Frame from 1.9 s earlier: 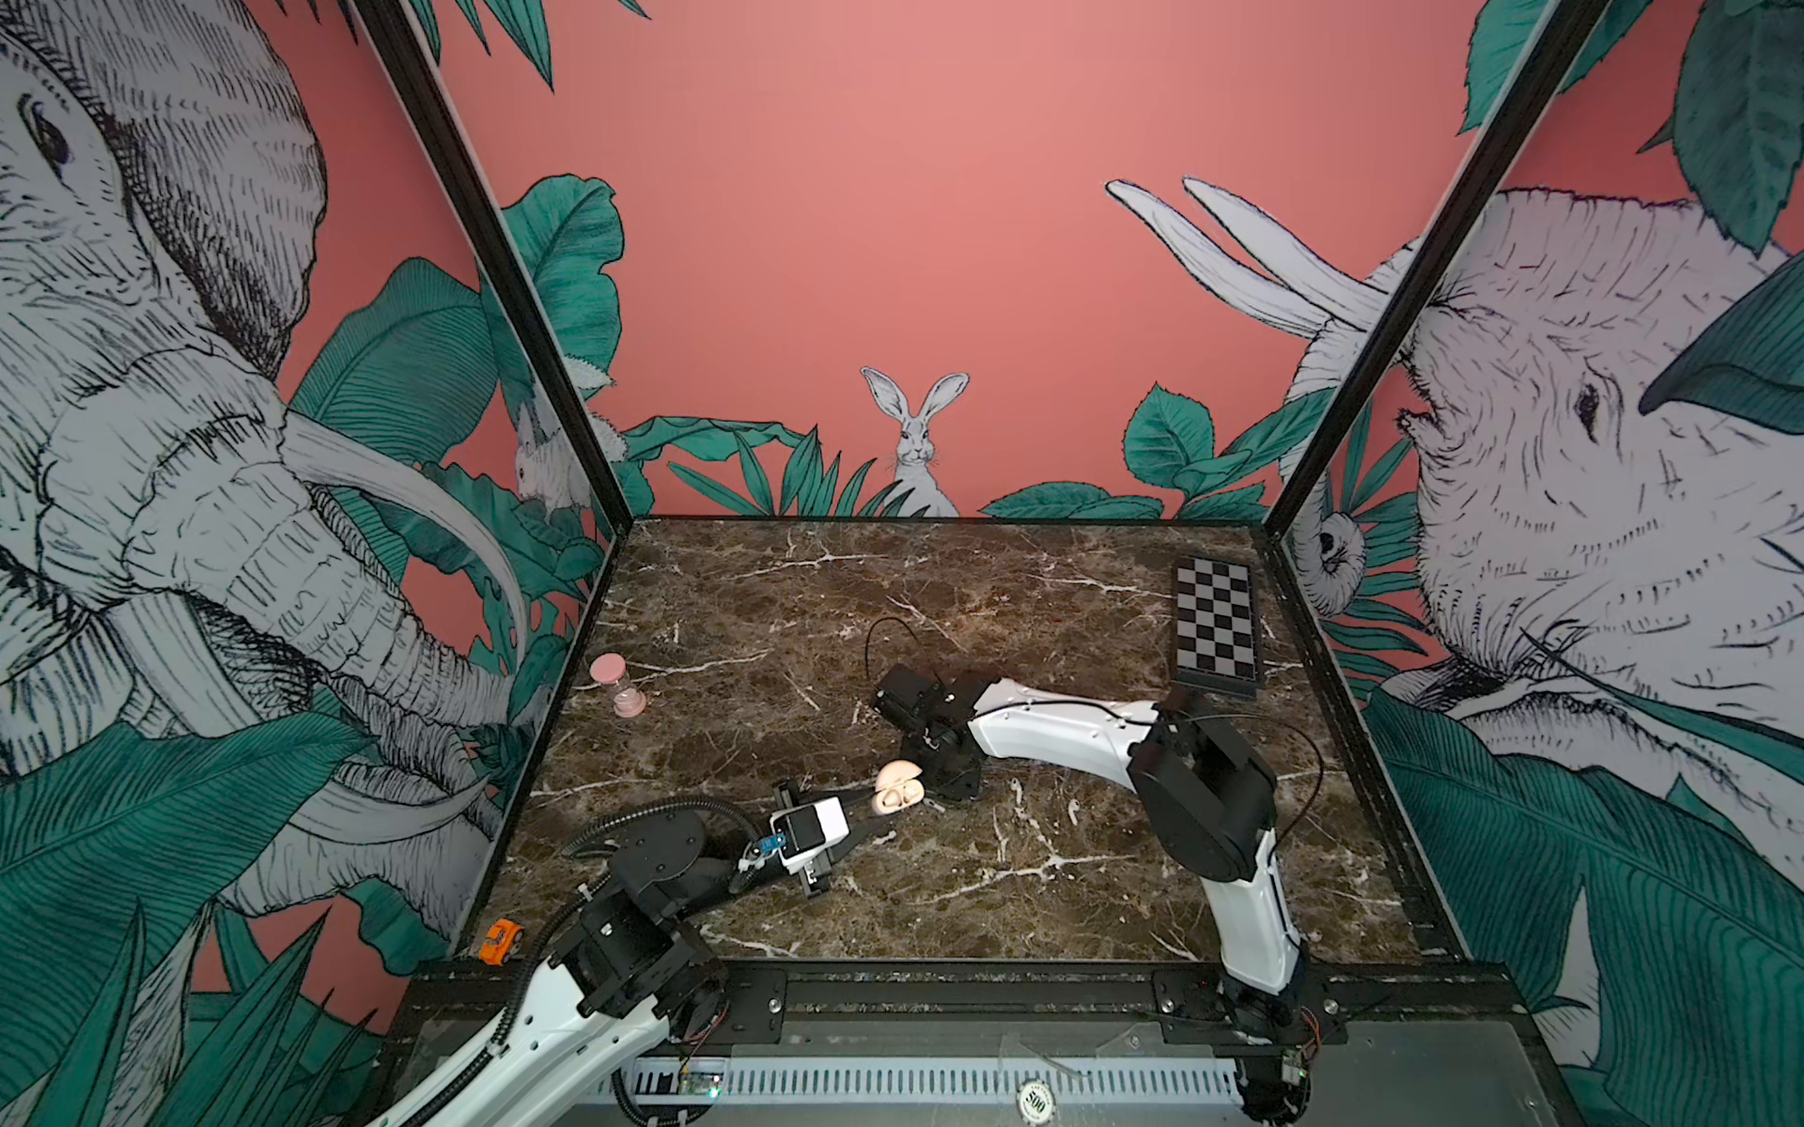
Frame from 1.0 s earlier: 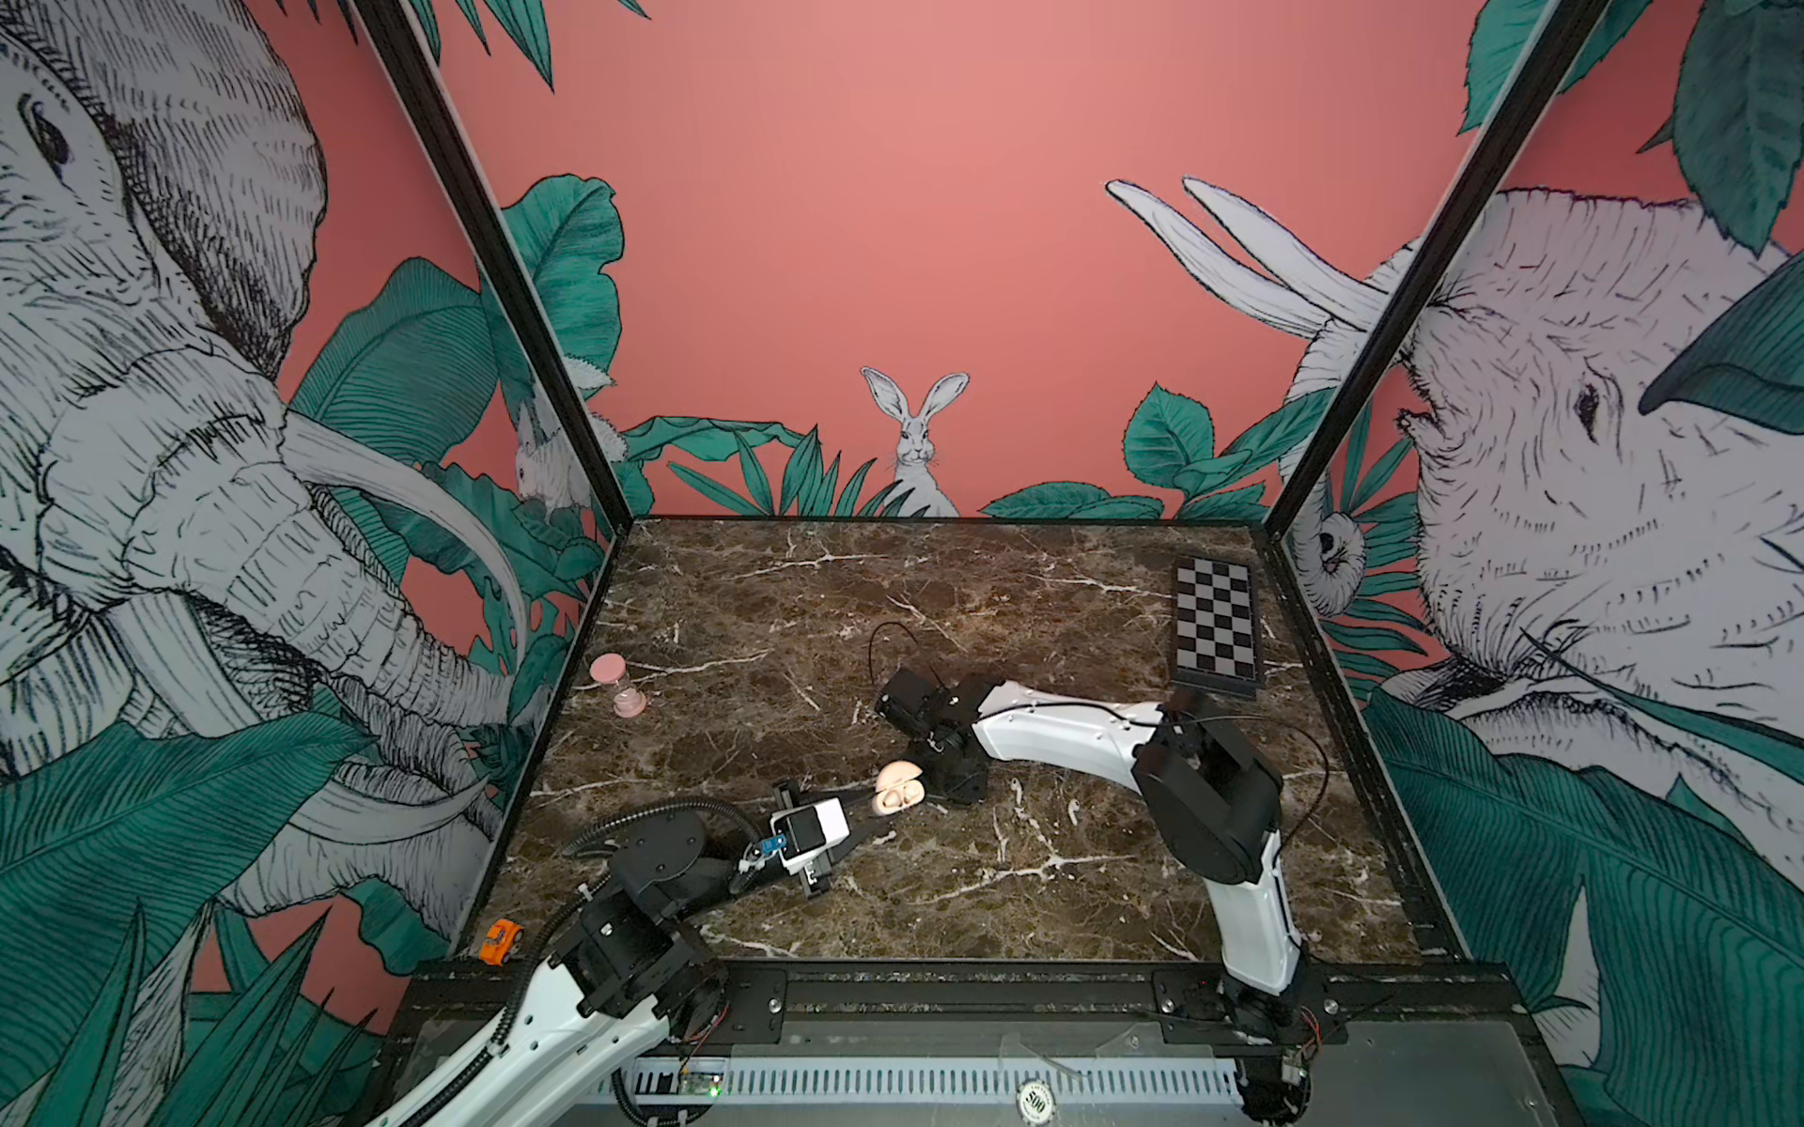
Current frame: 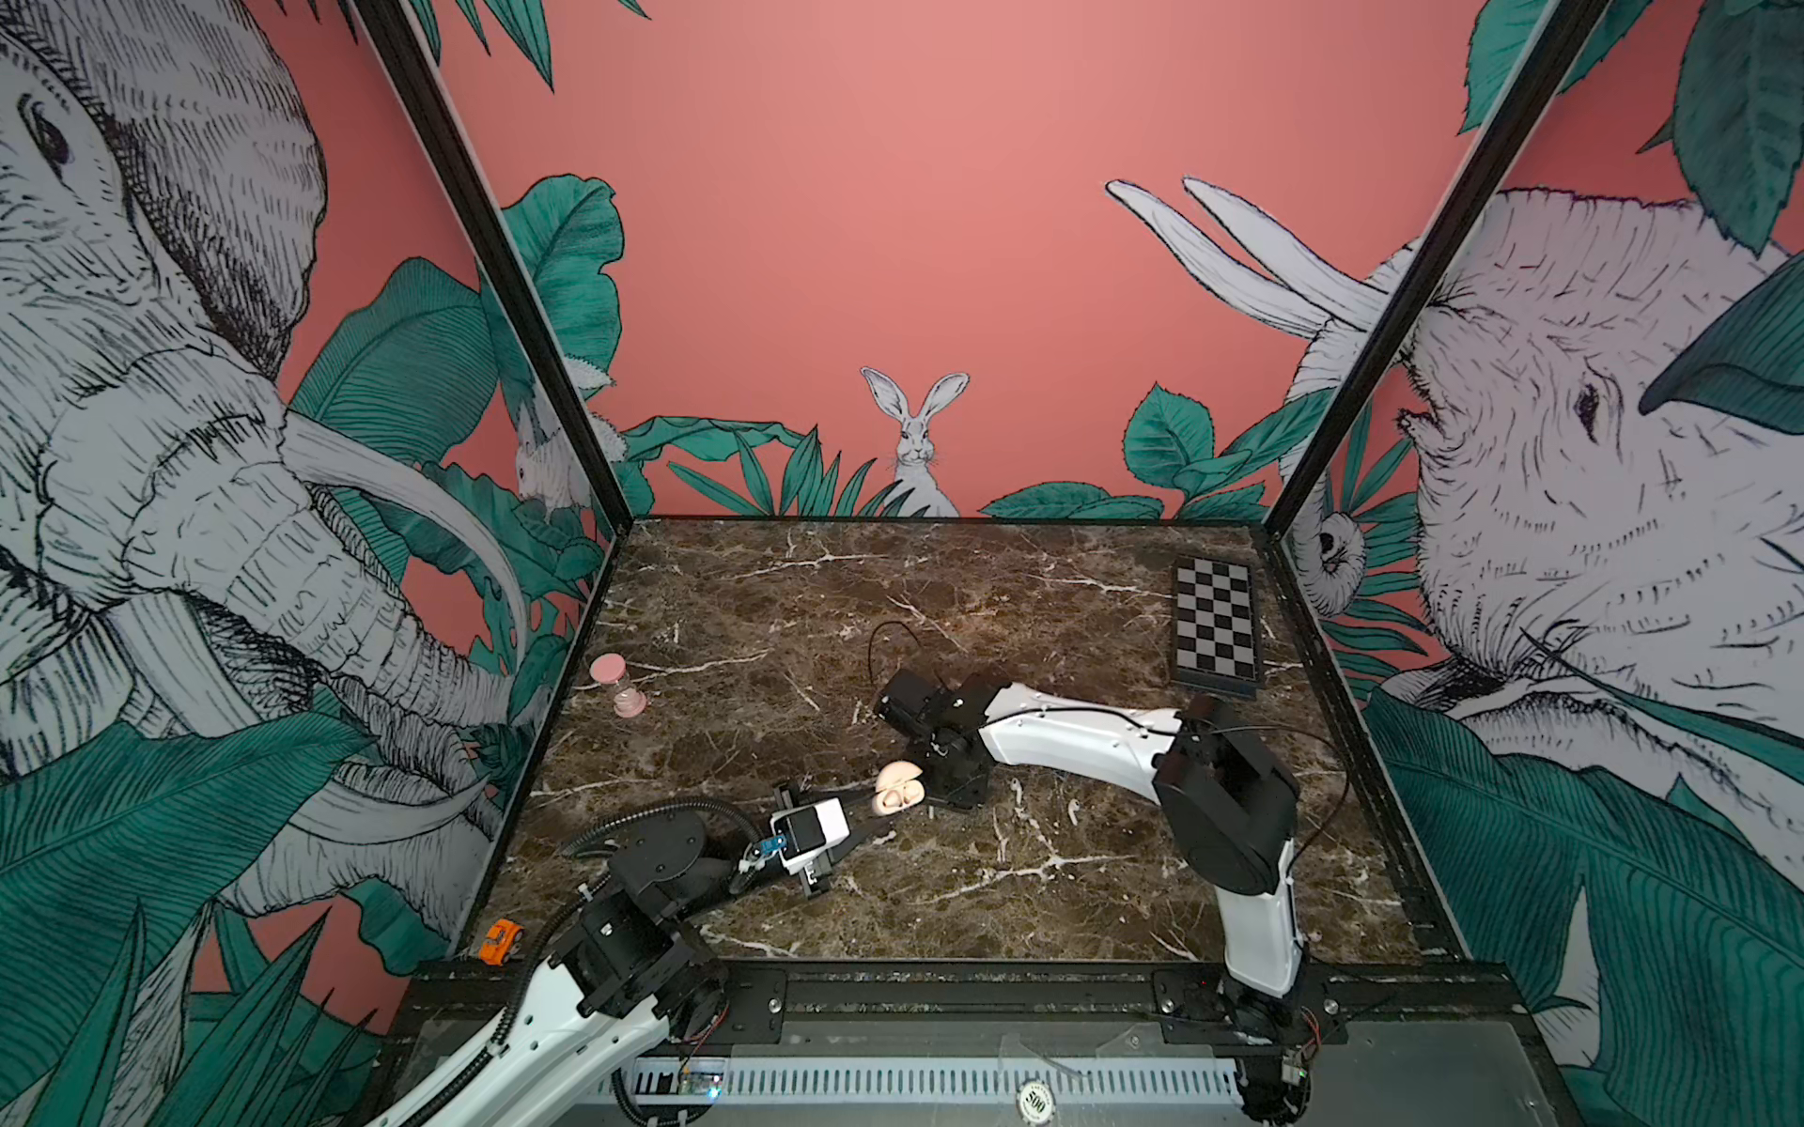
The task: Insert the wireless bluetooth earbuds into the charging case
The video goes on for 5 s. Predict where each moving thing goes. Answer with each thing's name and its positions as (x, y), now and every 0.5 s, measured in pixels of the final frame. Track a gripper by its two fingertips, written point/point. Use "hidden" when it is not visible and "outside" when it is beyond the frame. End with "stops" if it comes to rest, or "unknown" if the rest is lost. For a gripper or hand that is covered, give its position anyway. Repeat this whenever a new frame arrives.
pink charging case: (899, 786) (899, 787) (899, 788) (899, 789) (899, 789) (899, 789) (903, 787) (910, 776) (912, 759) (910, 745) (909, 733)
robot's left gripper: (894, 790)/(901, 809) (895, 791)/(902, 811) (895, 793)/(901, 813) (894, 793)/(901, 813) (894, 793)/(901, 813) (894, 793)/(901, 813) (898, 793)/(905, 812) (904, 785)/(911, 803) (905, 767)/(913, 783) (906, 761)/(916, 775) (901, 741)/(911, 754)
robot's right gripper: (918, 798)/(945, 804) (920, 796)/(946, 798) (925, 797)/(945, 799) (927, 798)/(943, 800) (929, 797)/(940, 799) (939, 797)/(948, 799) (951, 787)/(961, 789) (966, 749)/(975, 751) (980, 715)/(989, 717) (972, 695)/(981, 697) (951, 686)/(959, 688)

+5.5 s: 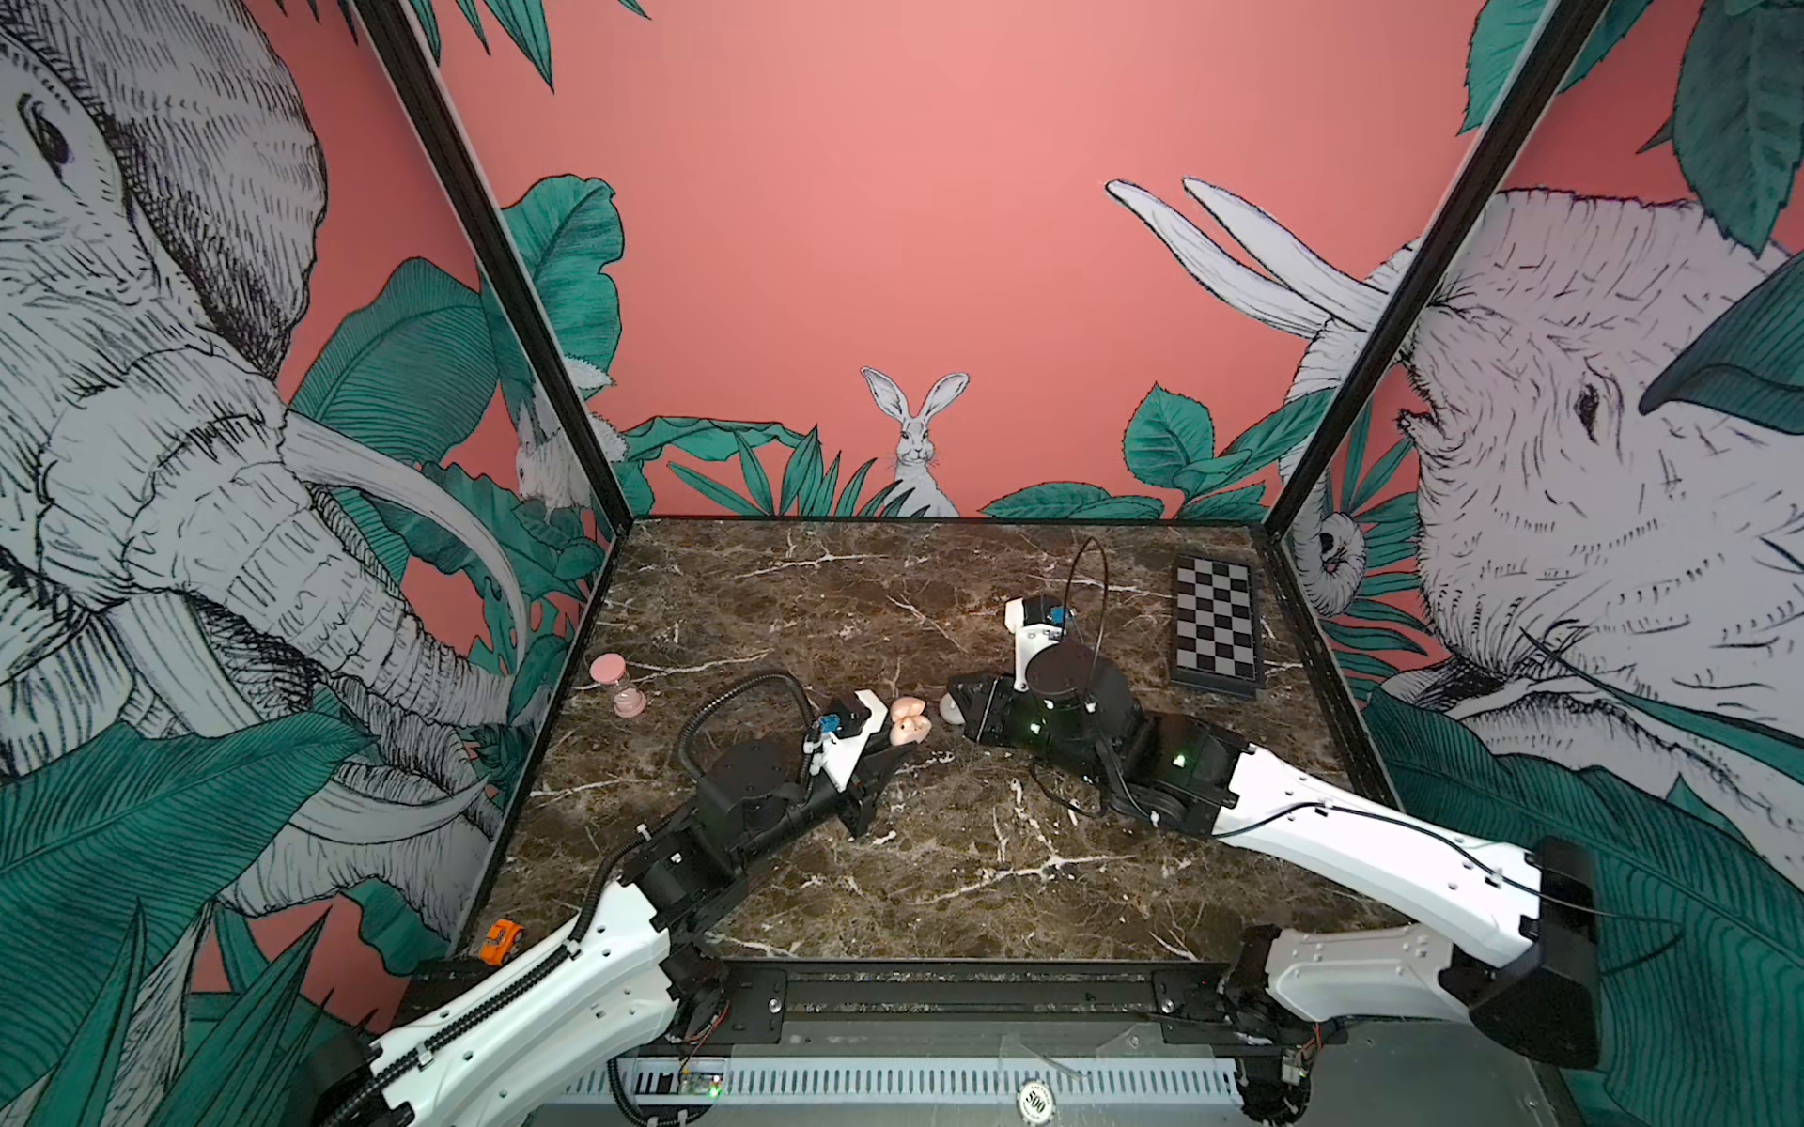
robot's right gripper: (949, 683)/(957, 684) (945, 682)/(953, 683) (927, 689)/(935, 689) (921, 689)/(929, 689) (914, 695)/(923, 695) (913, 696)/(922, 697) (911, 697)/(923, 697) (909, 697)/(923, 697) (910, 696)/(924, 697) (916, 695)/(930, 696) (923, 686)/(970, 686)

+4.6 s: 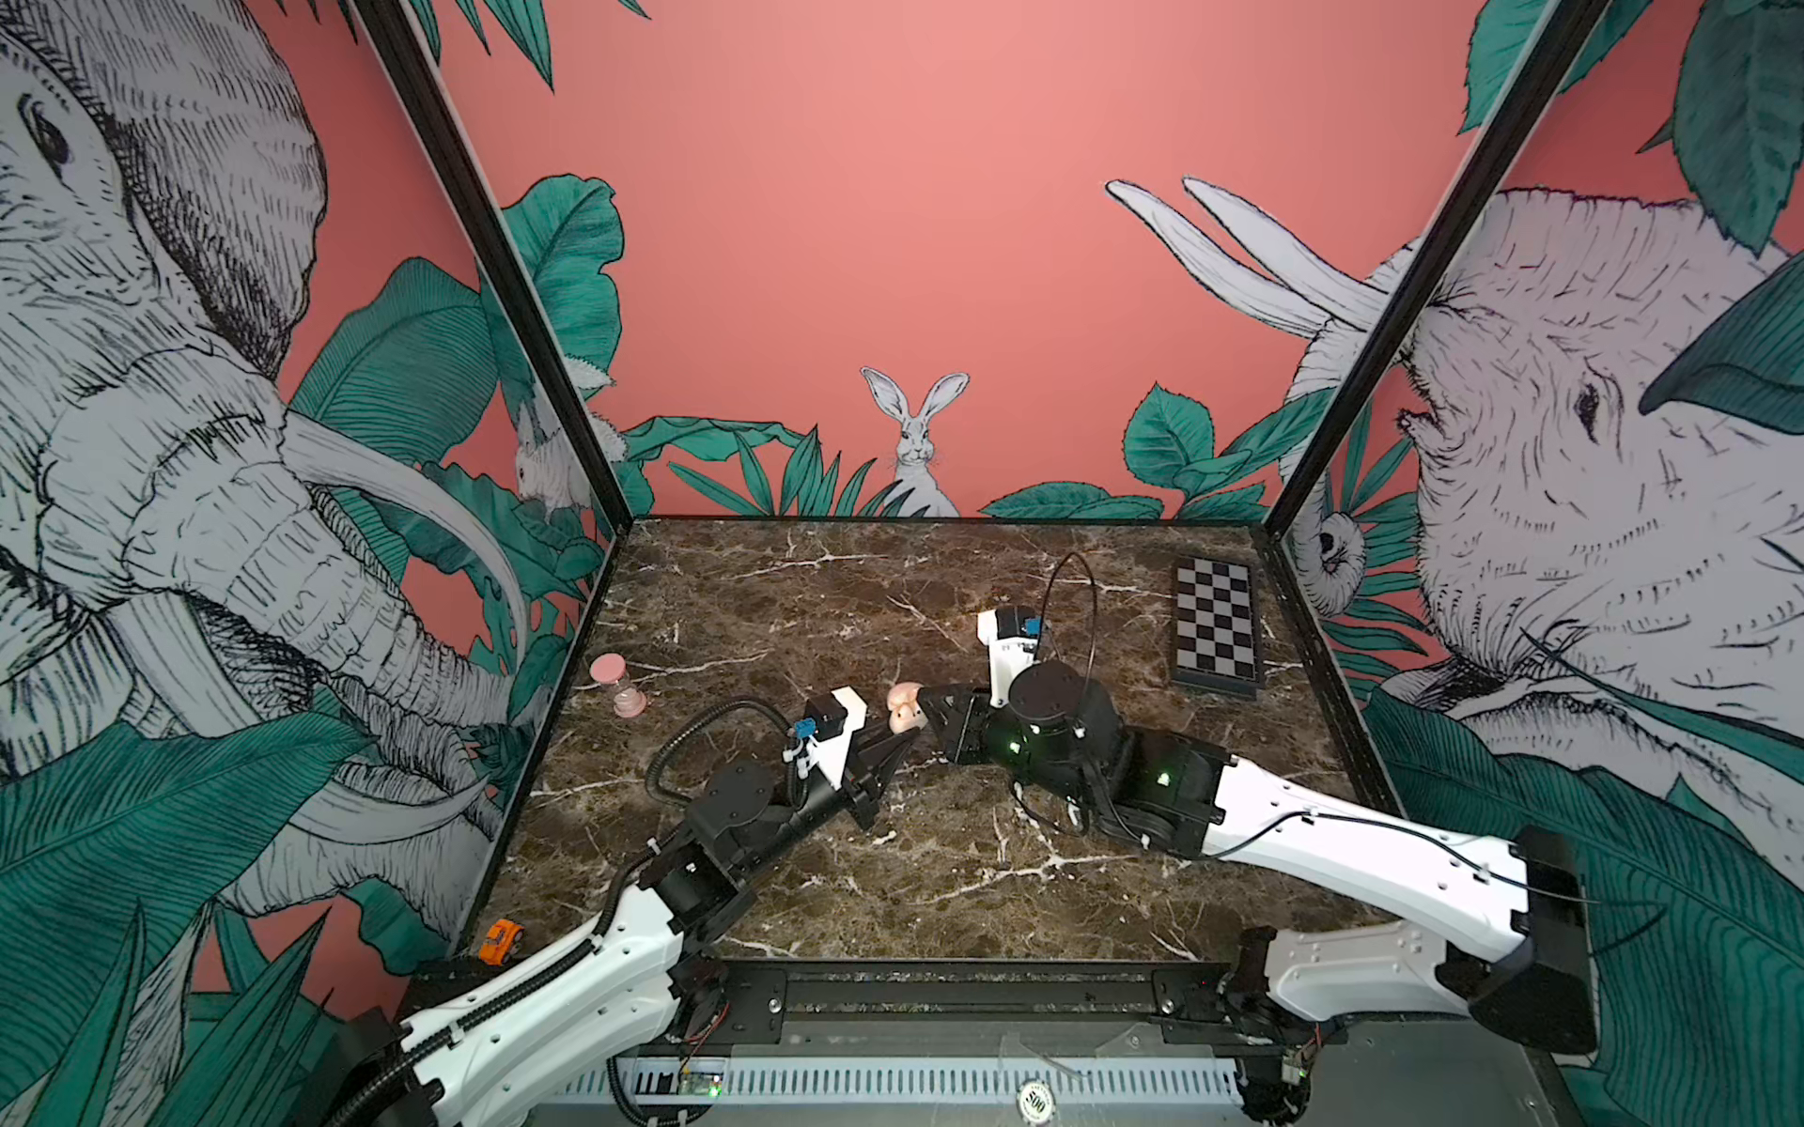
pink charging case: (908, 707) (919, 718) (933, 734) (950, 755) (950, 761) (950, 761) (950, 761) (939, 741) (903, 721) (882, 725) (878, 735)
small pink earbud: (913, 713) (924, 724) (940, 740) (958, 764) (958, 769) hidden hidden hidden hidden hidden hidden
robot's left gripper: (905, 717)/(916, 728) (911, 723)/(921, 735) (932, 747)/(939, 761) (946, 766)/(951, 781) (952, 774)/(956, 789) (952, 773)/(956, 788) (952, 772)/(956, 786) (933, 739)/(942, 747) (895, 748)/(907, 748) (874, 743)/(886, 741) (874, 752)/(886, 751)
robot's right gripper: (917, 695)/(931, 695) (934, 680)/(995, 679) (1113, 662)/(1173, 662) (995, 734)/(1029, 706) (958, 764)/(978, 740) (958, 776)/(969, 751) (996, 796)/(990, 755) (1043, 710)/(1101, 692) (1027, 728)/(1090, 714) (1018, 734)/(1078, 718) (1004, 739)/(1062, 721)

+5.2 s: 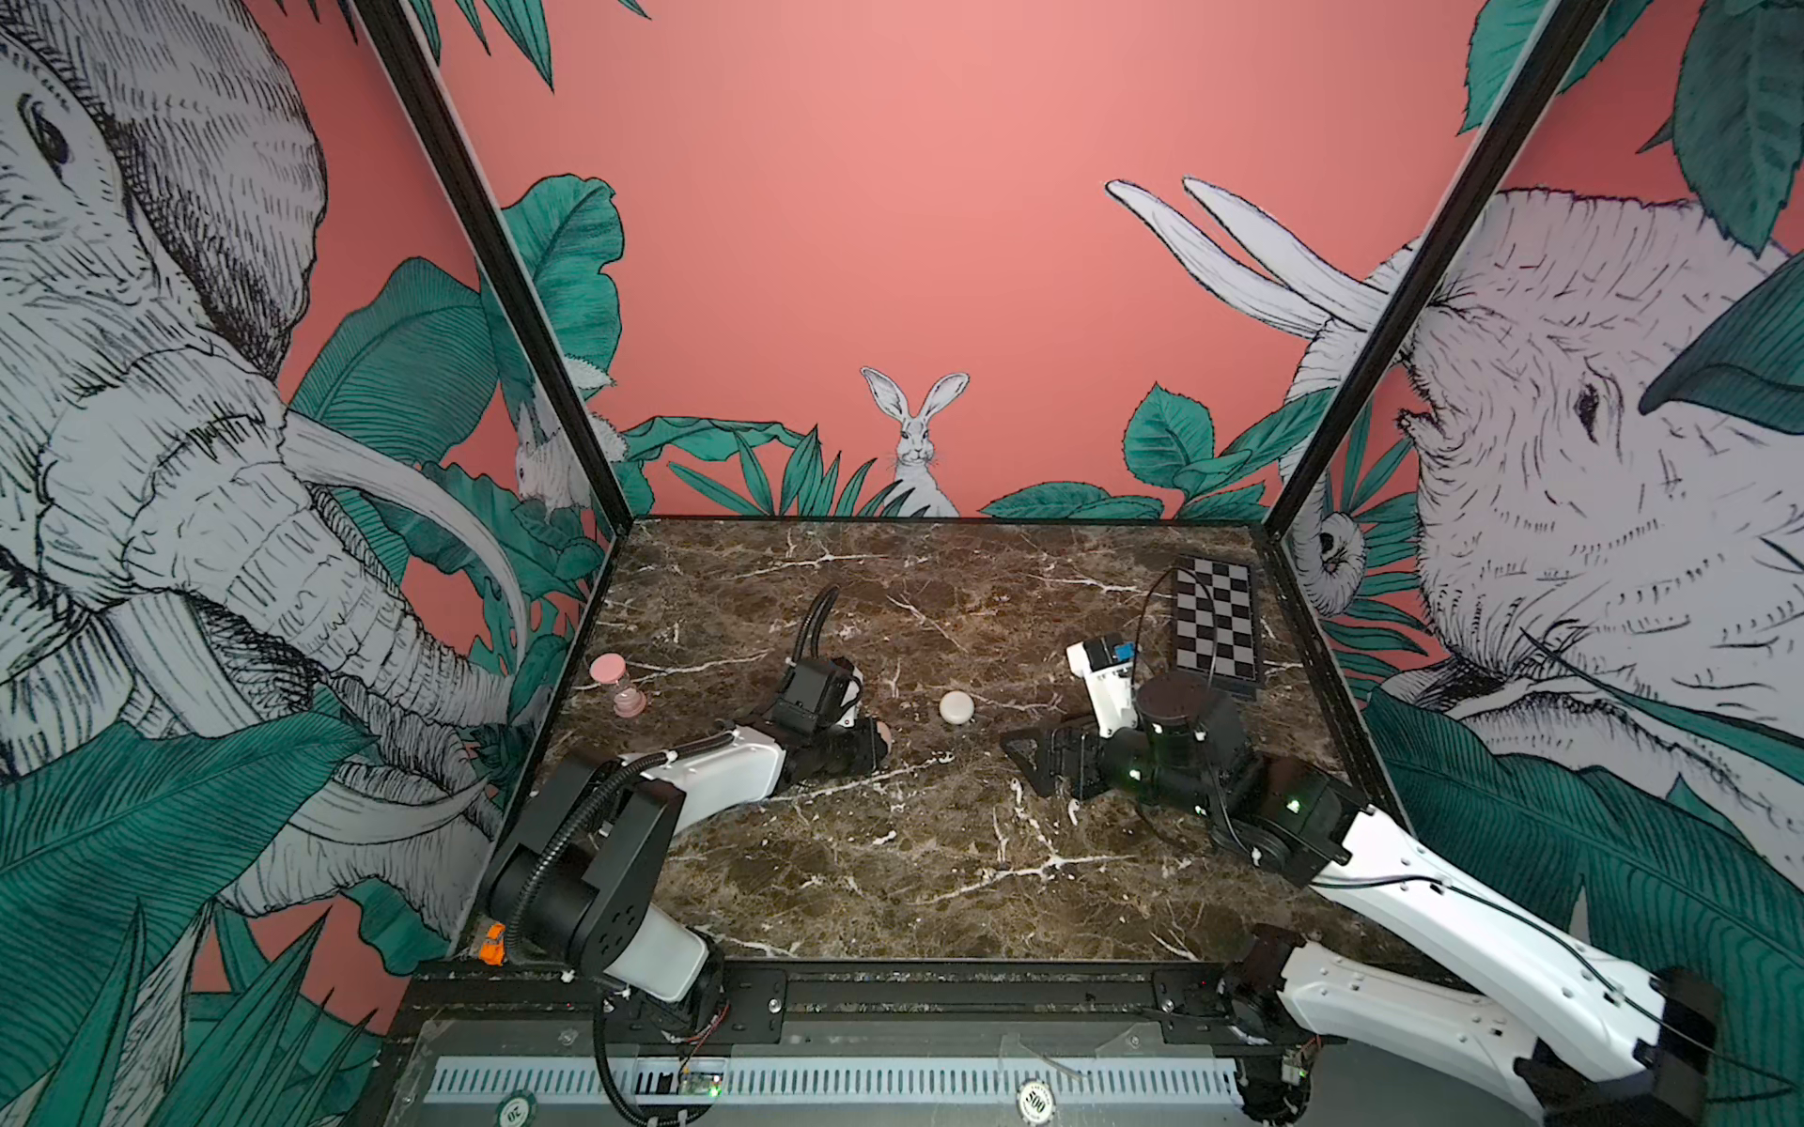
robot's left gripper: (874, 751)/(885, 750) (867, 757)/(890, 754) (853, 760)/(885, 756) (848, 699)/(913, 698) (902, 700)/(970, 711) (914, 704)/(978, 720) (927, 703)/(980, 722) (938, 700)/(977, 717) (944, 701)/(974, 715) (939, 704)/(968, 718) (927, 671)/(958, 691)
robot's right gripper: (1001, 740)/(1058, 722) (998, 741)/(1054, 723) (995, 741)/(1050, 723) (1010, 737)/(1065, 718) (1061, 729)/(1129, 713) stops

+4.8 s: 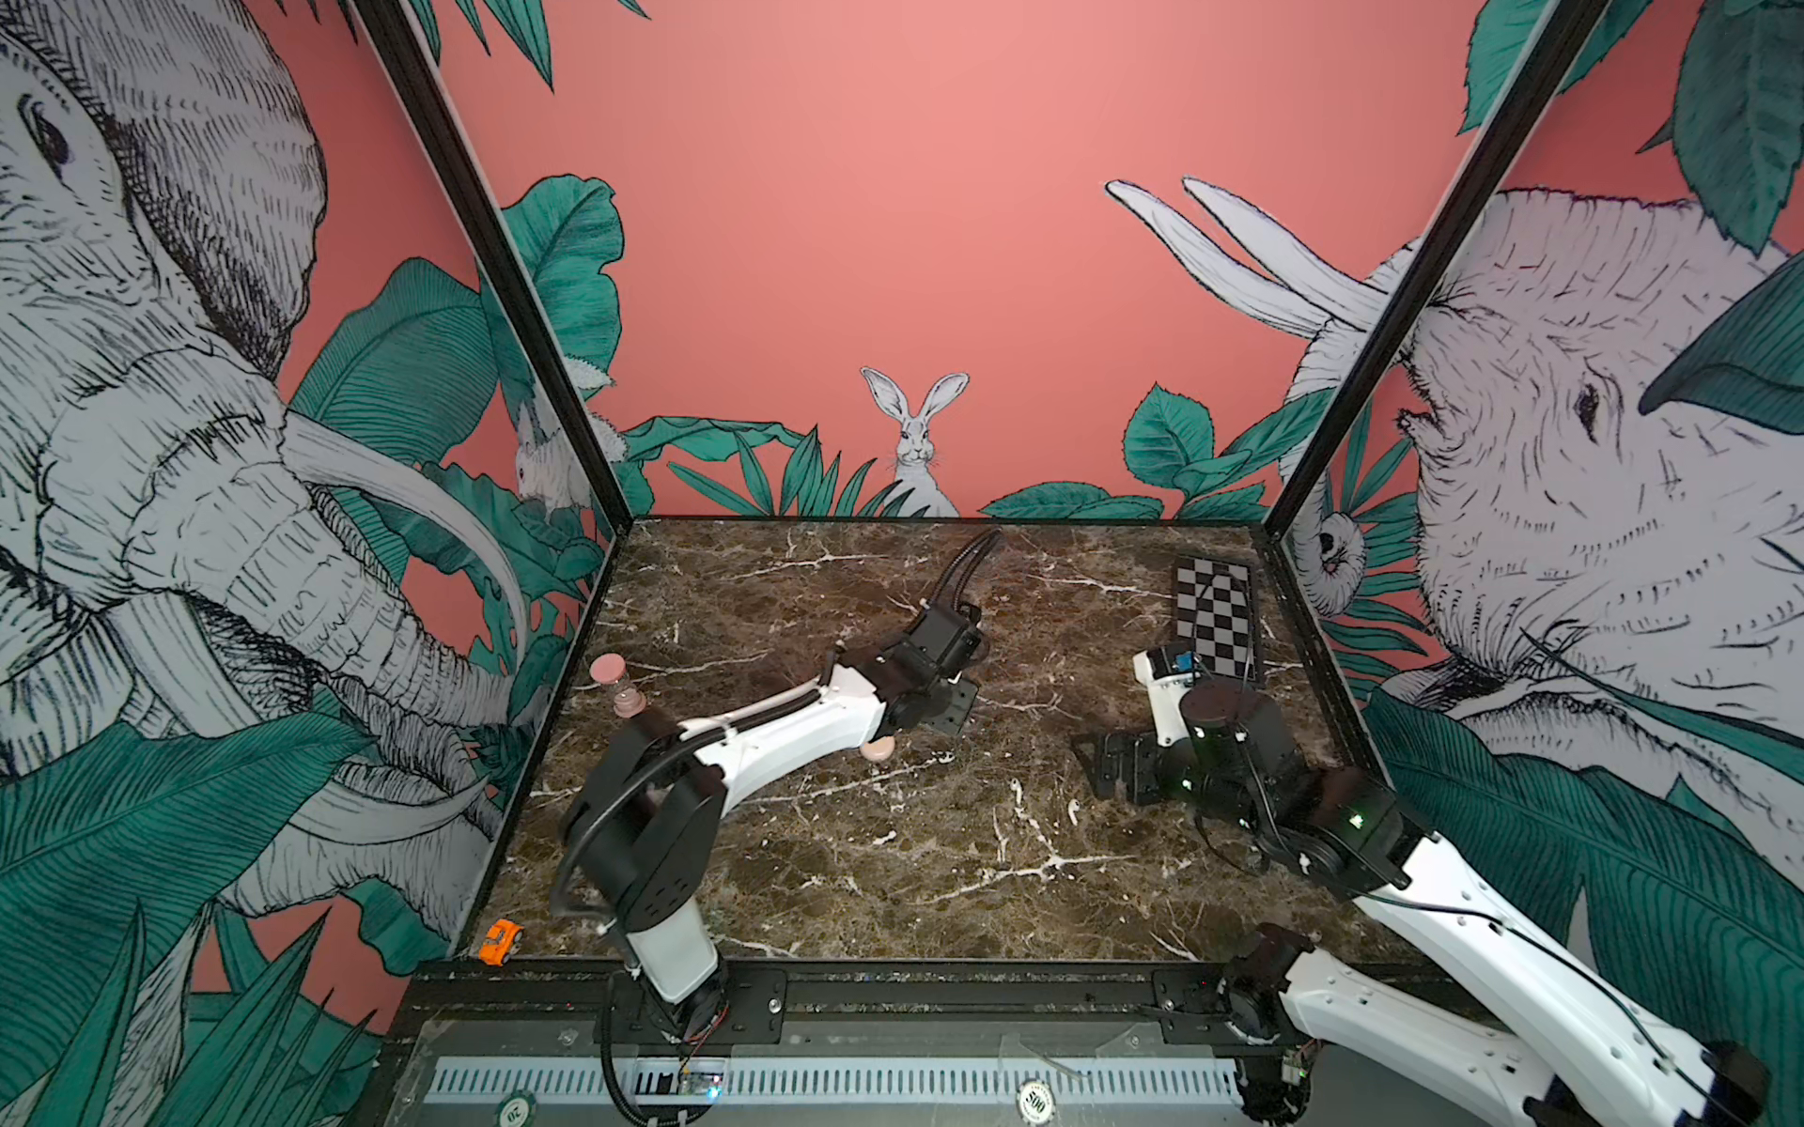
white charging case: hidden hidden hidden hidden hidden hidden hidden hidden (970, 749) (974, 763) (971, 790)
robot's left gripper: (931, 682)/(962, 698) (923, 707)/(950, 736) (947, 731)/(967, 769) (947, 735)/(965, 773) (948, 733)/(967, 771) (949, 731)/(968, 769) (950, 731)/(969, 769) (951, 734)/(970, 773) (953, 740)/(983, 826) (906, 742)/(937, 820) (953, 790)/(962, 836)
robot's right gripper: (1074, 741)/(1144, 730) (1043, 741)/(1093, 730) (991, 742)/(1016, 737) (970, 742)/(990, 741) (959, 749)/(976, 748) (956, 755)/(970, 753) (954, 761)/(963, 760) (954, 764)/(962, 762) (964, 763)/(972, 761) (983, 783)/(987, 775) (980, 812)/(982, 802)

